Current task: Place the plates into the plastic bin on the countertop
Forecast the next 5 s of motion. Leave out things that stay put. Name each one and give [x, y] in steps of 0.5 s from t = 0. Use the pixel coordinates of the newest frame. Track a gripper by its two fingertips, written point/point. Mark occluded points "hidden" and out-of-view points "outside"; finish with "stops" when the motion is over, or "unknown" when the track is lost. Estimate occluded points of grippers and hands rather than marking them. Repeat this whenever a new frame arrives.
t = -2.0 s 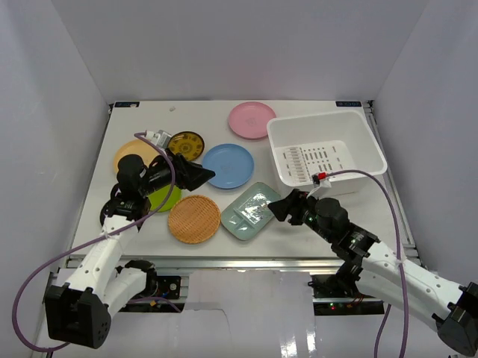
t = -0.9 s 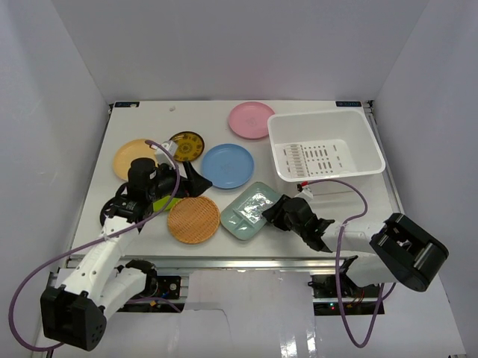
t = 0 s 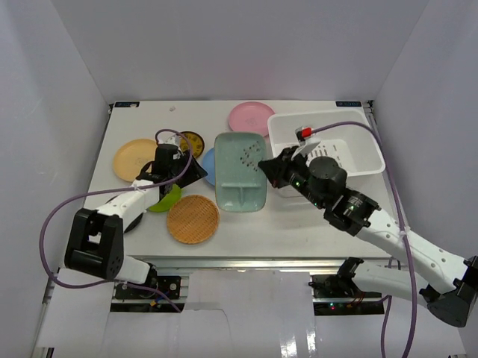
pale green rectangular plate: [240, 172] [324, 128] [321, 152] [307, 159] stops
blue plate: [228, 166] [228, 166] [228, 166] [231, 168] [239, 119] [308, 132] [332, 157] stops
pink plate: [252, 120] [252, 120] [252, 120] [252, 120] [252, 120] [252, 120] [252, 120] [252, 120] [252, 120] [254, 119] [246, 80]
robot's left gripper: [197, 178]/[207, 173] [196, 180]/[211, 173] [203, 178]/[212, 174] [207, 171]/[207, 171] [211, 124]/[211, 124] [283, 127]/[283, 127] [276, 123]/[298, 123] [214, 122]/[230, 114] [229, 134]/[239, 128] [233, 132]/[233, 132] [219, 85]/[219, 85]
robot's right gripper: [261, 161]/[261, 161] [343, 131]/[343, 131] [336, 156]/[337, 157] [325, 149]/[340, 160] [330, 127]/[348, 135] [341, 119]/[356, 123] [333, 123]/[348, 126] [313, 132]/[326, 133] [282, 148]/[295, 145] [245, 176]/[258, 170] [221, 213]/[238, 208]

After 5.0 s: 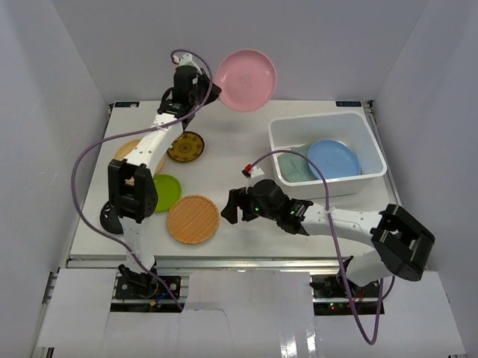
pink plate: [246, 81] [244, 72] [246, 83] [272, 76] [306, 125] [313, 154] [308, 158] [309, 159] [312, 161] stops
woven wicker plate: [193, 219] [193, 219] [198, 224] [258, 178] [308, 137] [338, 118] [326, 142] [314, 159] [310, 163] stops
yellow patterned plate with dark rim: [185, 146] [185, 146] [185, 146] [185, 146] [185, 146] [185, 146] [185, 146] [185, 146] [185, 146] [186, 146] [200, 143]
robot's left gripper: [221, 90]/[221, 90] [214, 81]/[214, 81] [217, 92]/[217, 92] [243, 82]/[243, 82] [289, 128]/[289, 128] [285, 134]/[303, 135] [266, 107]/[289, 112] [200, 143]/[225, 140] [177, 165]/[193, 154] [178, 166]/[190, 154] [186, 152]/[186, 152]
robot's right gripper: [222, 213]/[239, 206] [210, 218]/[221, 217] [218, 219]/[218, 219] [283, 179]/[283, 179] [338, 141]/[339, 141] [358, 121]/[359, 121] [340, 150]/[340, 150] [329, 144]/[345, 156] [272, 151]/[284, 148] [228, 195]/[237, 189] [211, 211]/[223, 205]

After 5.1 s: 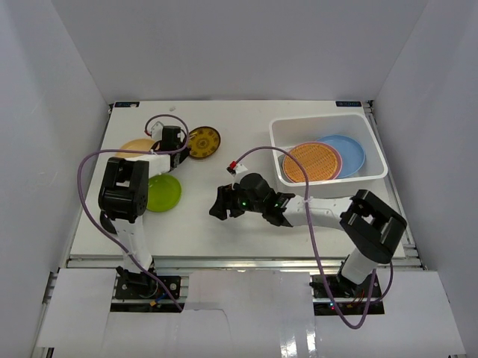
yellow patterned plate with dark rim: [202, 142] [205, 144] [195, 149] [191, 152] [188, 154] [194, 150] [193, 139] [188, 108] [205, 101] [258, 111] [304, 143]
lime green plate: [161, 193] [161, 193] [161, 193] [161, 193] [161, 193] [161, 193] [161, 193] [158, 193] [202, 165] [297, 131] [345, 129]
robot's left gripper: [186, 152]/[186, 152] [188, 148]/[188, 148] [187, 129]/[187, 129] [176, 159]/[188, 149] [173, 168]/[182, 160] [178, 159]/[178, 159] [176, 144]/[176, 144] [165, 116]/[165, 116] [174, 115]/[174, 115] [239, 101]/[239, 101] [283, 133]/[283, 133]
robot's right gripper: [209, 212]/[222, 207] [199, 205]/[213, 204] [195, 202]/[208, 203] [203, 199]/[217, 200] [207, 198]/[221, 197] [205, 199]/[218, 198] [187, 192]/[199, 193] [175, 191]/[178, 192] [210, 196]/[210, 196] [328, 138]/[328, 138] [366, 132]/[366, 132]

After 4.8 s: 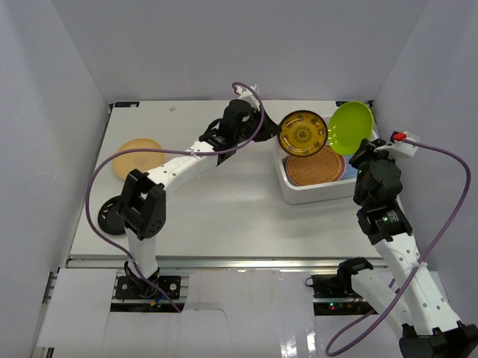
yellow patterned plate with dark rim: [302, 133] [307, 155] [304, 162] stops
lime green plate: [350, 128] [338, 131] [320, 146] [306, 156] [300, 160] stops
light orange plate: [138, 160] [138, 160] [138, 160] [138, 160] [138, 160] [141, 156] [147, 128] [162, 115] [171, 116] [169, 113] [163, 86]
black plate: [119, 215] [119, 215] [119, 215] [119, 215] [119, 215] [119, 215] [119, 215] [119, 215] [118, 217] [129, 220] [151, 179]
robot's left gripper: [279, 128]/[279, 128] [296, 140]/[306, 140] [276, 122]/[299, 125] [146, 141]/[164, 127] [114, 175]/[124, 160] [121, 175]/[125, 170] [130, 161]/[130, 161] [144, 126]/[144, 126] [146, 132]/[146, 132] [146, 135]/[146, 135] [130, 102]/[130, 102]
robot's right gripper: [365, 139]/[365, 139] [352, 134]/[352, 134] [340, 153]/[340, 153] [313, 144]/[331, 152] [218, 187]/[231, 179] [186, 216]/[198, 207] [161, 210]/[174, 206] [134, 205]/[146, 206] [131, 212]/[139, 213] [145, 224]/[145, 224] [169, 178]/[169, 178]

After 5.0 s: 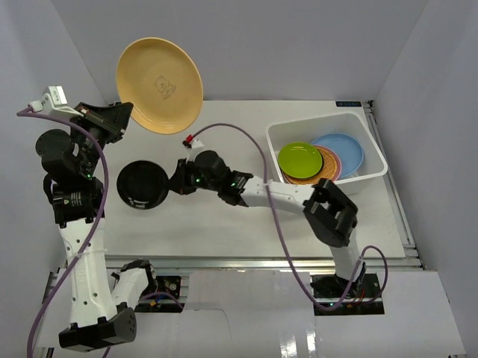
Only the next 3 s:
light orange plate: [160, 86] [205, 93] [269, 111] [320, 132] [322, 150] [317, 153] [316, 154]
black plate: [143, 184] [248, 124] [307, 127] [335, 146] hidden [337, 151] [337, 151]
robot's left gripper: [130, 103]/[130, 103] [156, 103]/[156, 103] [261, 112]/[261, 112] [290, 126]/[290, 126] [292, 139]/[309, 141] [280, 93]/[304, 97] [205, 133]/[229, 140]
robot's right gripper: [166, 184]/[166, 184] [262, 123]/[262, 123] [334, 149]/[334, 149] [349, 140]/[365, 152] [365, 115]/[384, 130] [345, 112]/[360, 119] [295, 154]/[304, 143]

